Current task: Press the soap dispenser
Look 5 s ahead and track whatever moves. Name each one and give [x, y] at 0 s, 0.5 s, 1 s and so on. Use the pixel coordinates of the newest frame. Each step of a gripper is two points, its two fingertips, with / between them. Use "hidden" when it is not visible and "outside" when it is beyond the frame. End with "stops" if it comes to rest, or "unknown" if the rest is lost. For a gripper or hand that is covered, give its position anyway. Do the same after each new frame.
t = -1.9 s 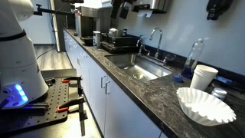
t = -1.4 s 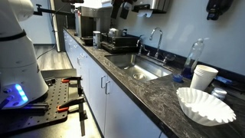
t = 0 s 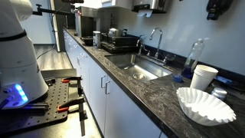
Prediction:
gripper: [182, 0]/[163, 7] [183, 0]/[164, 7] [191, 3]/[173, 7] [195, 4]/[178, 6] [201, 3]/[183, 5] [206, 1]/[189, 3] [206, 1]/[194, 2] [197, 6]/[196, 6] [202, 10]/[202, 10] [207, 12]/[207, 12] [210, 12]/[210, 12]

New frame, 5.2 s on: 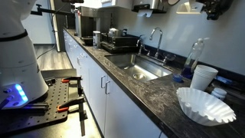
gripper: [211, 13]/[211, 13] [212, 15]/[212, 15] [212, 16]/[212, 16] [212, 16]/[212, 16] [210, 11]/[210, 11] [198, 8]/[198, 8] [183, 8]/[183, 8] [173, 5]/[173, 5] [171, 4]/[171, 4] [164, 10]/[164, 10] [151, 18]/[151, 19]

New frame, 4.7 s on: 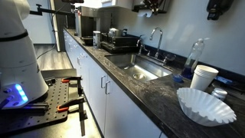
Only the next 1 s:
gripper: [157, 14]/[157, 14] [148, 19]/[147, 19] [142, 22]/[142, 22]

